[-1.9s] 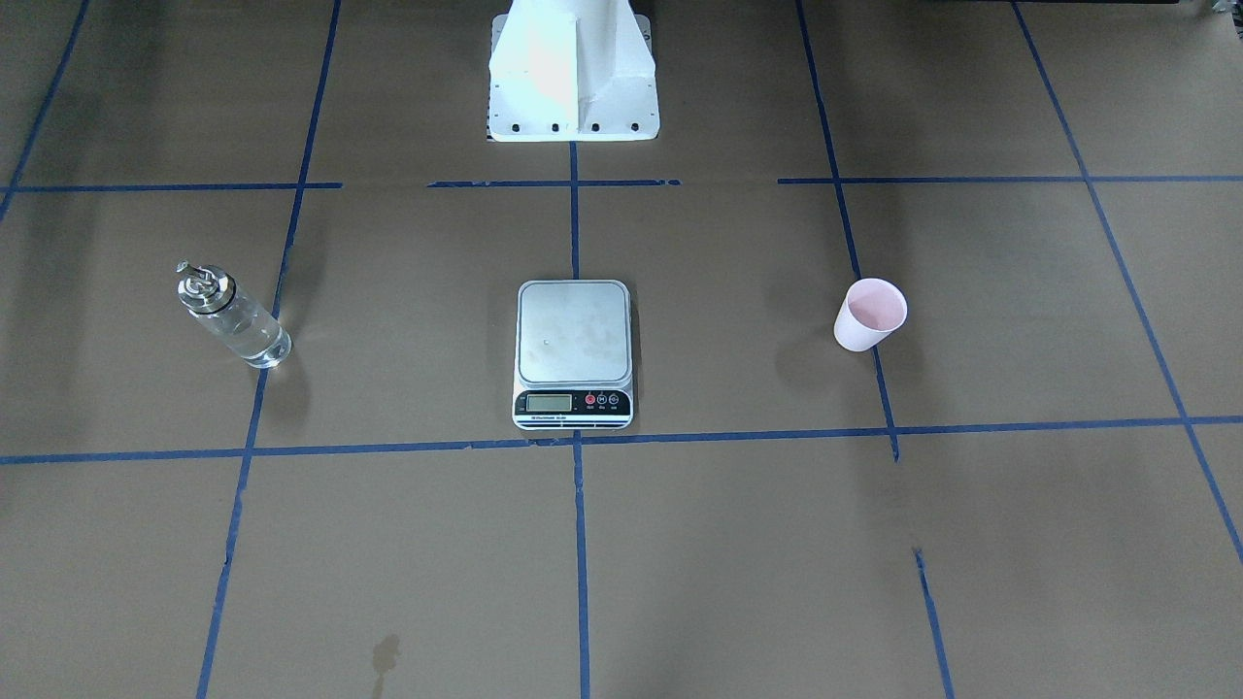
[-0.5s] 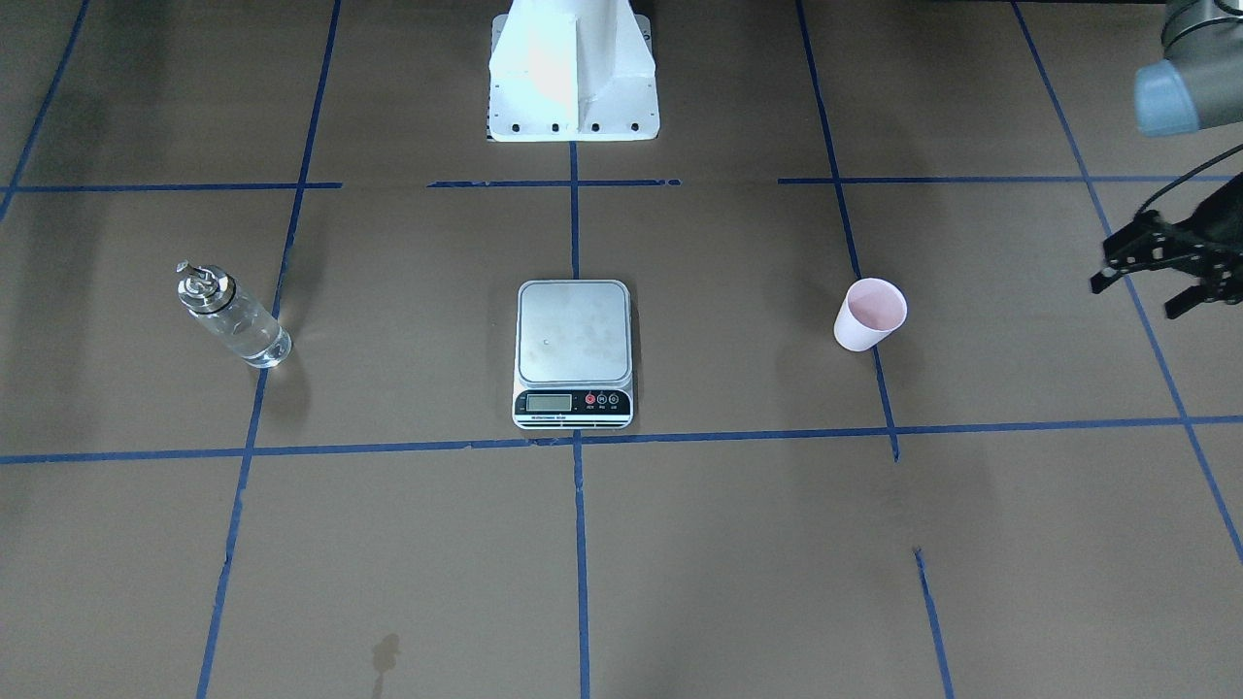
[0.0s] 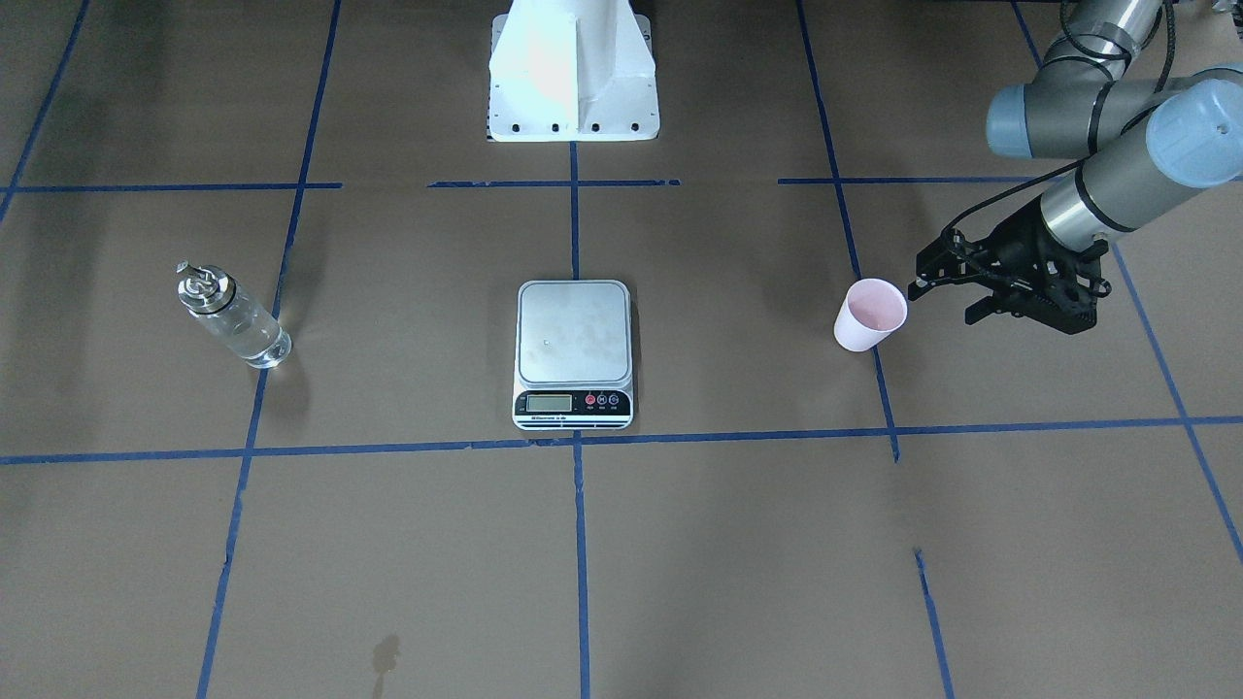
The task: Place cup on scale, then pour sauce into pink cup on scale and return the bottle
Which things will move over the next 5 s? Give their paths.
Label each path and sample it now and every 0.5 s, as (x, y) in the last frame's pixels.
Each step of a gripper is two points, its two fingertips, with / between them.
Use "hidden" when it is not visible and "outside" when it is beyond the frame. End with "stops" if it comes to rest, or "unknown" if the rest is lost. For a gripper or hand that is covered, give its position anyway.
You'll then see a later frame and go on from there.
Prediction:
pink cup: (870, 315) (870, 315) (870, 315) (870, 315) (849, 311) (746, 293) (659, 289) (604, 314) (575, 329) stops
robot's left gripper: (967, 318)/(911, 295) (948, 320)/(901, 301) (933, 322)/(888, 304) (908, 318)/(880, 306) (887, 311)/(885, 310) (787, 287)/(784, 286) (644, 295)/(642, 294) (602, 316)/(600, 316) (607, 316)/(603, 316) (624, 311)/(578, 309) (674, 285)/(614, 277)

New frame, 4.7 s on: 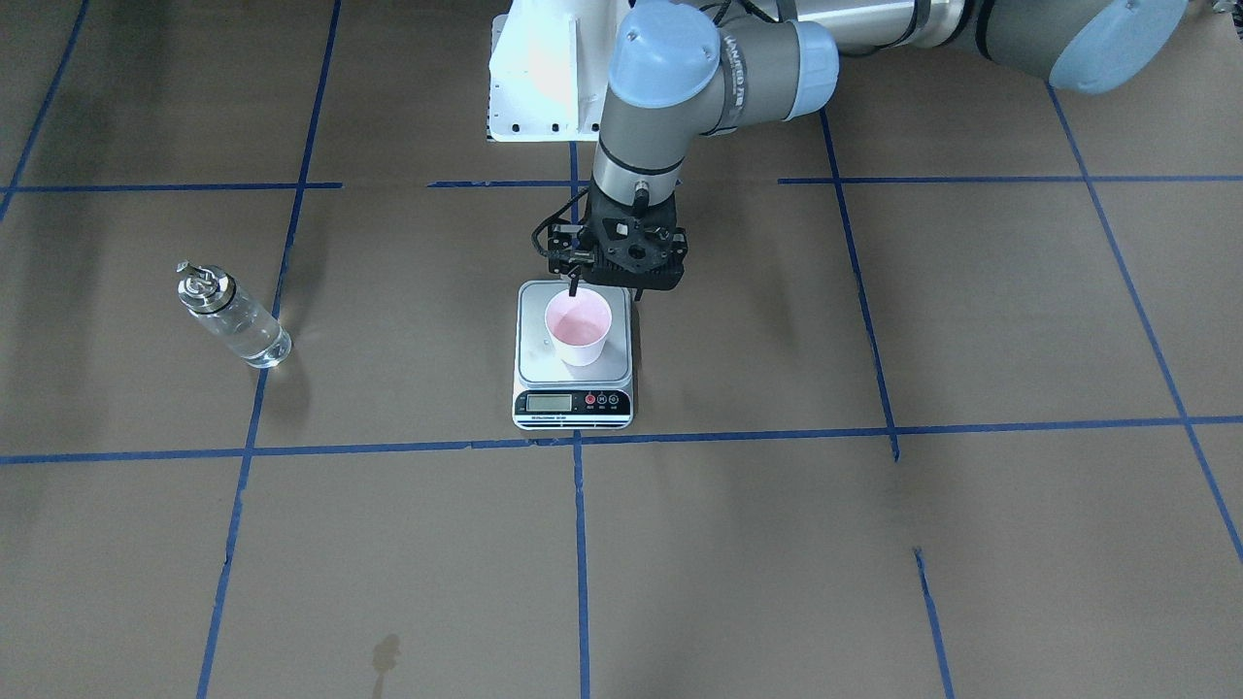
robot's left gripper: (633, 297)/(575, 293) (710, 282)/(650, 273) (726, 284)/(664, 275) (729, 284)/(664, 276) (728, 283)/(662, 274) (728, 282)/(662, 274) (728, 281)/(661, 273) (730, 281)/(660, 272) (736, 283)/(663, 274) (808, 312)/(734, 305) (890, 339)/(811, 329)
robot's right gripper: outside outside (102, 338)/(31, 364) (129, 265)/(76, 297) (216, 244)/(165, 281) (262, 244)/(208, 281) (259, 261)/(200, 291) (263, 264)/(199, 289) (257, 269)/(187, 289) (269, 280)/(197, 297) (278, 287)/(205, 302)

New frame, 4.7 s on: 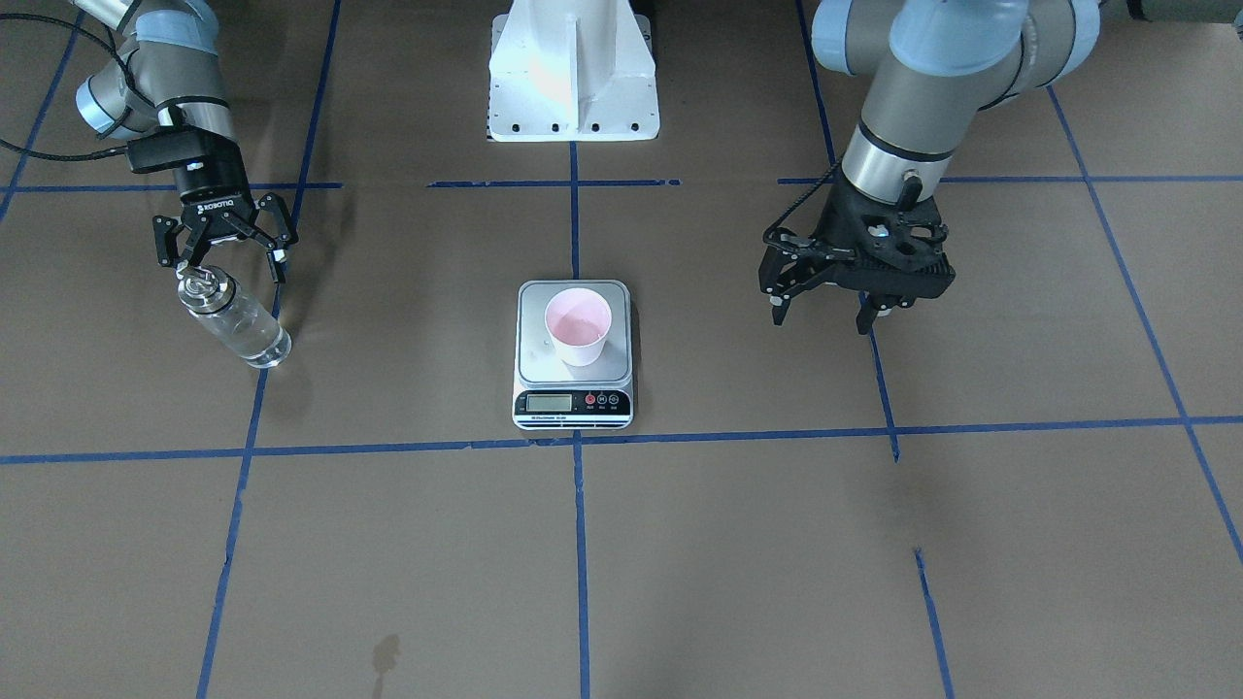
clear glass bottle with metal spout: (235, 318) (235, 318) (235, 318) (235, 318) (235, 318) (235, 318) (235, 318) (235, 318) (235, 318) (237, 318) (269, 318)
robot's left gripper: (855, 329)/(778, 320) (905, 343)/(825, 333) (922, 347)/(842, 337) stops
robot's right gripper: (278, 285)/(205, 300) (272, 290)/(199, 304) (265, 296)/(191, 307) (272, 301)/(199, 311) (283, 307)/(211, 316) (282, 312)/(210, 321) (279, 321)/(206, 329) (284, 333)/(211, 340) (283, 338)/(213, 344) (275, 344)/(224, 349) (280, 338)/(227, 345)

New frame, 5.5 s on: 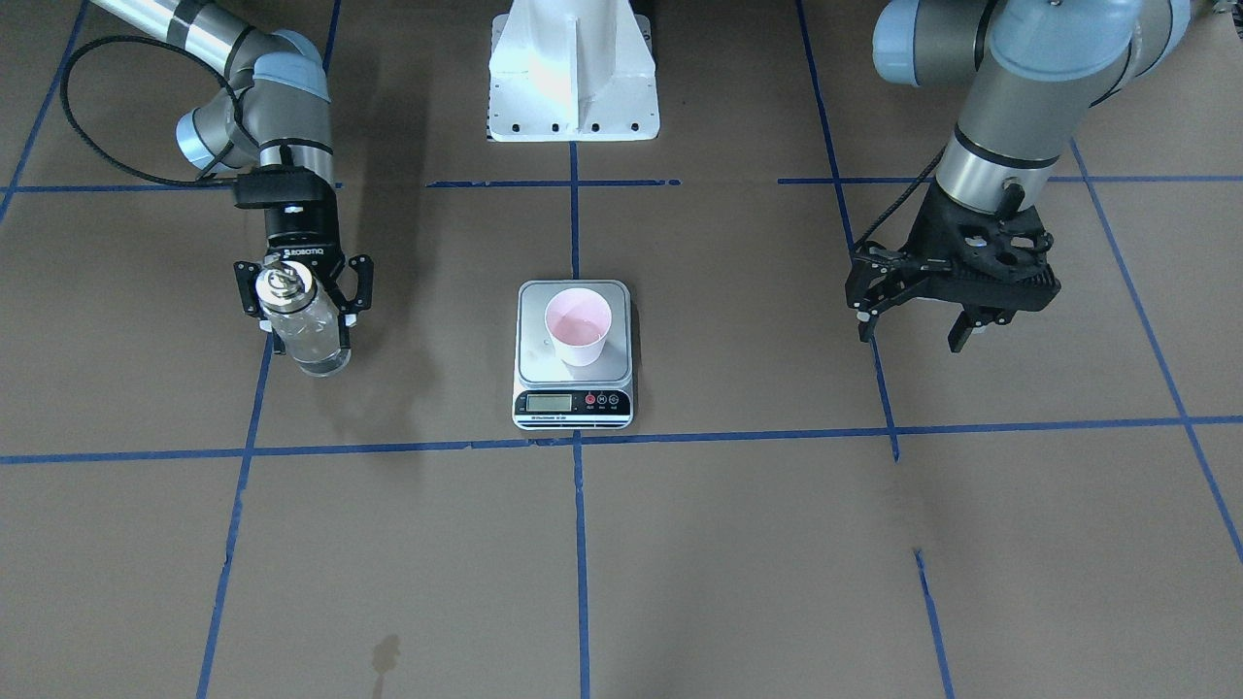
clear glass bottle with metal spout: (303, 318) (358, 317) (412, 315) (438, 313) stops
robot's left gripper: (963, 350)/(879, 339) (980, 352)/(895, 341) (980, 351)/(895, 340) (984, 351)/(899, 340) (1037, 358)/(948, 344) (1110, 355)/(1018, 337) (1180, 347)/(1085, 326) (1213, 325)/(1118, 302) (1198, 307)/(1109, 279) stops
robot's right gripper: (363, 351)/(306, 355) (438, 348)/(381, 354) (454, 349)/(396, 355) (470, 347)/(413, 352) (474, 345)/(418, 349) (452, 354)/(401, 351) (450, 355)/(405, 348) (445, 358)/(405, 350) (440, 354)/(407, 344) (434, 353)/(405, 341) (430, 352)/(405, 339)

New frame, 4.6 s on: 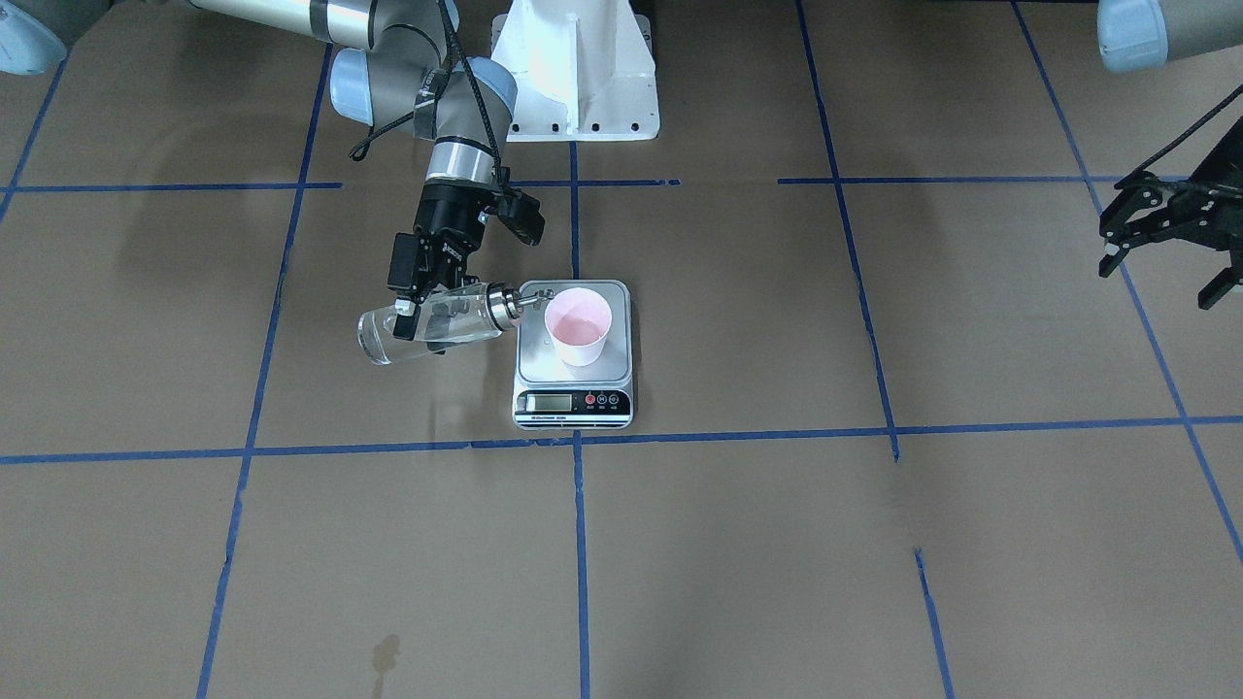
clear glass bottle with metal spout: (441, 322) (440, 322) (439, 321) (439, 320) (438, 319) (437, 317) (437, 316) (438, 315) (435, 315) (426, 315) (417, 316)

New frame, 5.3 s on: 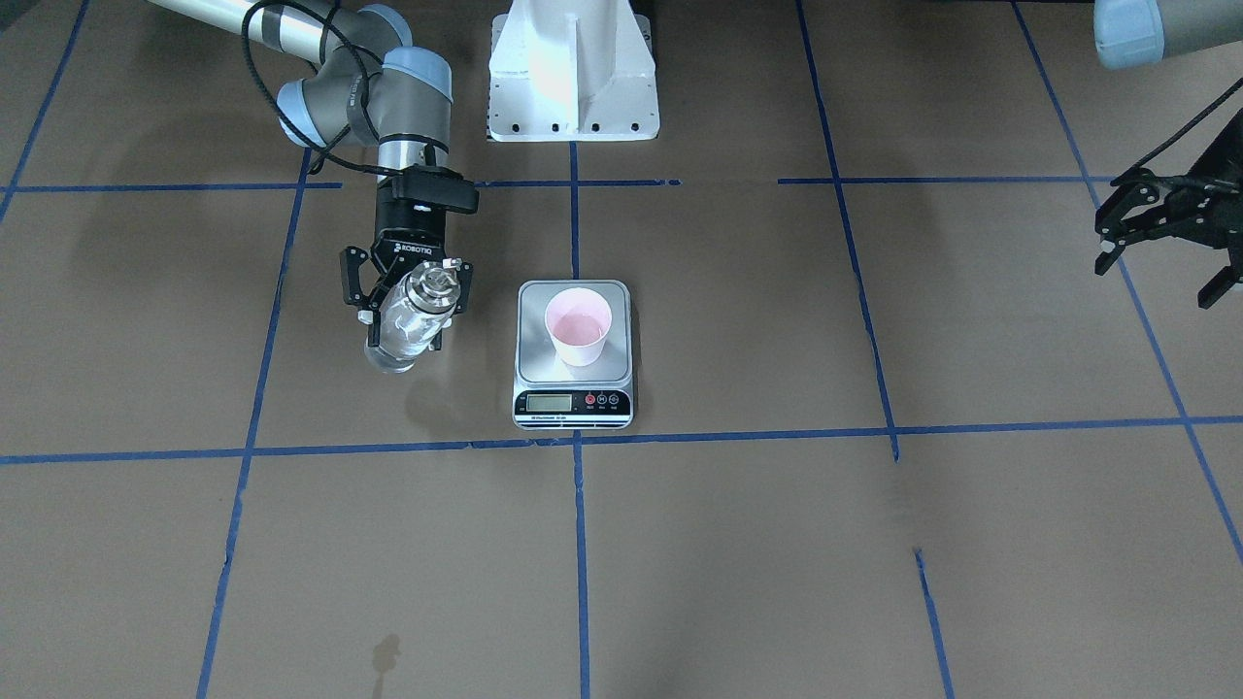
clear glass bottle with metal spout: (412, 317) (350, 317) (287, 318) (258, 323) (254, 330) (255, 332) (260, 332) stops
robot's left gripper: (1199, 301)/(1103, 271) (1202, 298)/(1103, 269) (1219, 292)/(1114, 267) stops
robot's right gripper: (433, 350)/(380, 346) (364, 351)/(308, 350) (312, 349)/(256, 350) (295, 359)/(242, 362) (292, 359)/(239, 363) (296, 356)/(238, 361) (301, 348)/(226, 354) (325, 323)/(252, 332) (306, 290)/(234, 300) (245, 260)/(174, 274) (116, 286)/(38, 304)

